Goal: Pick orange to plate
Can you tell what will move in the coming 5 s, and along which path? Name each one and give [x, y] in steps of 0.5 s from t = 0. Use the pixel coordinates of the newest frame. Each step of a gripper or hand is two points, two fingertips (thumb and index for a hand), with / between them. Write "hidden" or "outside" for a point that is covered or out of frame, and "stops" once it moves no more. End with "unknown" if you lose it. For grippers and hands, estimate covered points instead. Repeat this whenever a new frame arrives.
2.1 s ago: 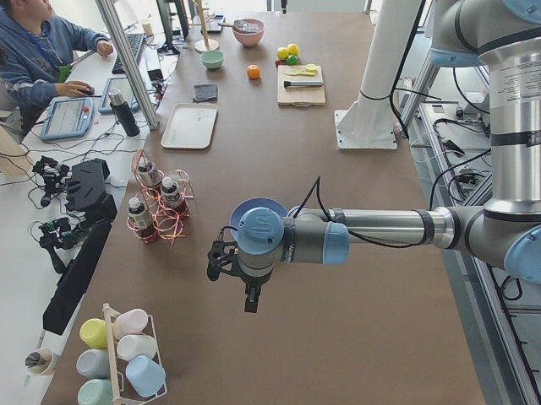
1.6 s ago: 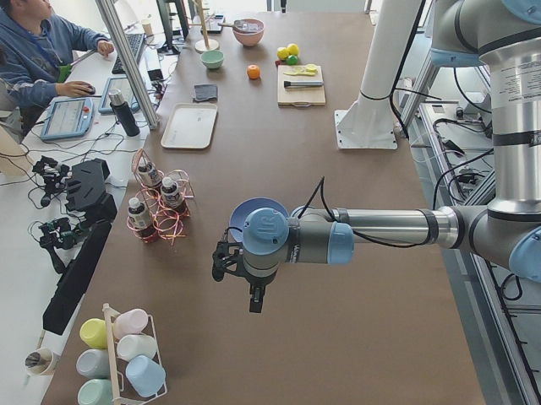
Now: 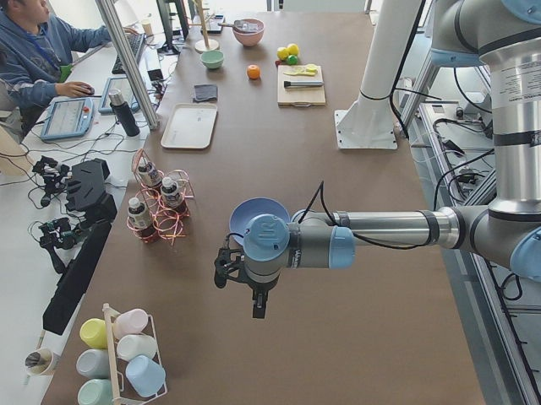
blue plate: [260, 223] [260, 223] [260, 223] [260, 223] [260, 223] [260, 223] [260, 223] [260, 223] [260, 223] [260, 223] [261, 211]
hand on the right: [129, 35]/[138, 33] [129, 36]/[138, 35] [129, 38]/[138, 38] [130, 39]/[138, 39] [130, 40]/[137, 40] [130, 40]/[137, 41] [114, 42]/[120, 43] [95, 43]/[101, 44] [80, 49]/[85, 51] [72, 64]/[76, 67] [68, 63]/[72, 67]
robot's left gripper: [258, 310]/[262, 277] [258, 309]/[261, 276] [250, 303]/[255, 270] [235, 295]/[244, 264] [235, 277]/[244, 245] [234, 264]/[244, 235] [243, 268]/[249, 242] [249, 264]/[253, 240] [252, 260]/[256, 240] [255, 259]/[258, 245] [257, 245]/[257, 243]
robot's right gripper: [279, 6]/outside [278, 8]/outside [279, 10]/[278, 0] [279, 11]/[278, 1] [274, 11]/[273, 2] [269, 12]/[268, 3] stops

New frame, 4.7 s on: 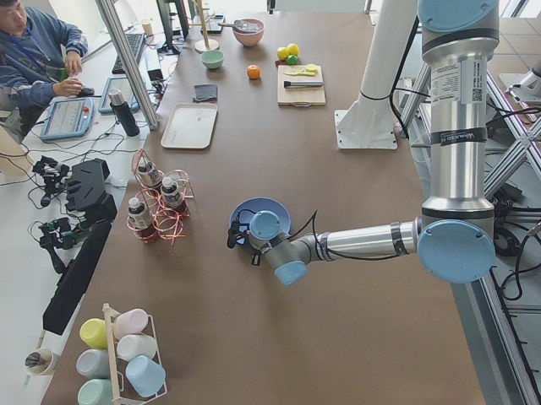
blue plate: [260, 223] [262, 204] [247, 167] [248, 135] [253, 123] [257, 124] stops
hand on the left: [77, 81]/[83, 85] [77, 82]/[84, 87] [77, 83]/[84, 87] [77, 83]/[84, 87] [77, 83]/[84, 87] [76, 82]/[83, 86] [76, 82]/[83, 86] [72, 74]/[79, 77] [69, 70]/[77, 72] stops
hand on the right: [68, 70]/[73, 73] [67, 59]/[72, 63] [67, 57]/[73, 61] [69, 59]/[74, 64] stops
robot's left gripper: [256, 255]/[258, 249] [257, 235]/[258, 233] [245, 184]/[245, 183] [247, 151]/[247, 150] [261, 141]/[261, 140] [264, 143]/[263, 140] [253, 150]/[251, 135] [235, 178]/[237, 158] [224, 226]/[231, 202] [226, 261]/[235, 235] [226, 262]/[235, 236]
robot's right gripper: [269, 12]/[267, 3] [269, 12]/[267, 3] [269, 12]/[267, 3] [269, 12]/[267, 3] [269, 12]/[267, 4] [269, 12]/[267, 4] [263, 13]/[261, 5] [254, 29]/[253, 22] [248, 51]/[247, 43] [242, 62]/[242, 53] [244, 70]/[243, 61]

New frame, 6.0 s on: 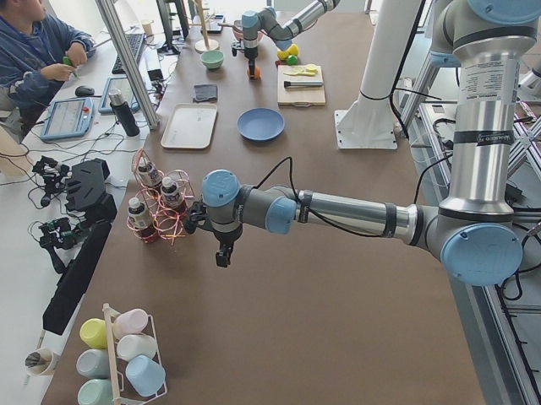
orange: [254, 72] [254, 81] [254, 90] [258, 101] [261, 112] [264, 122] stops
robot's left gripper: [227, 263]/[236, 236] [227, 262]/[236, 236] [230, 262]/[238, 236] [241, 267]/[248, 239] [247, 275]/[253, 247] [251, 281]/[256, 252] [258, 290]/[261, 260] [260, 293]/[262, 263] [259, 290]/[263, 260] [251, 288]/[256, 257] [250, 286]/[255, 256]
robot's right gripper: [251, 77]/[250, 68] [251, 80]/[251, 73] [250, 97]/[252, 89] [254, 118]/[258, 109] [259, 125]/[263, 116] [260, 128]/[263, 119] [249, 118]/[253, 107] [229, 83]/[230, 73] [232, 44]/[229, 35] [251, 12]/[246, 4] [270, 5]/outside

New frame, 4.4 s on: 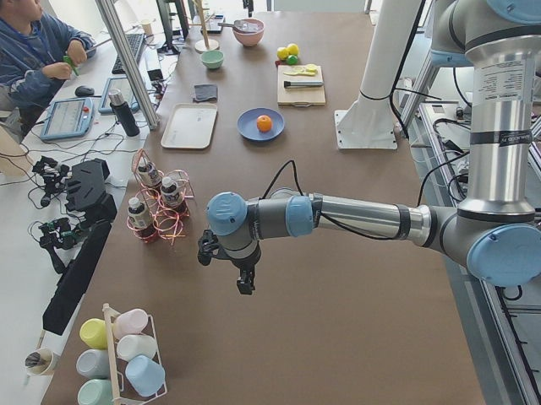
robot's left gripper: [252, 288]/[257, 258] [250, 287]/[255, 256] [250, 287]/[255, 256] [251, 288]/[256, 257] [253, 292]/[258, 261] [254, 295]/[258, 264] [257, 298]/[260, 266] stops
robot's right gripper: [247, 17]/[242, 8] [267, 5]/outside [273, 7]/outside [271, 6]/outside [271, 6]/outside [272, 6]/outside [272, 7]/outside [272, 8]/[269, 1] [271, 10]/[267, 3] stops

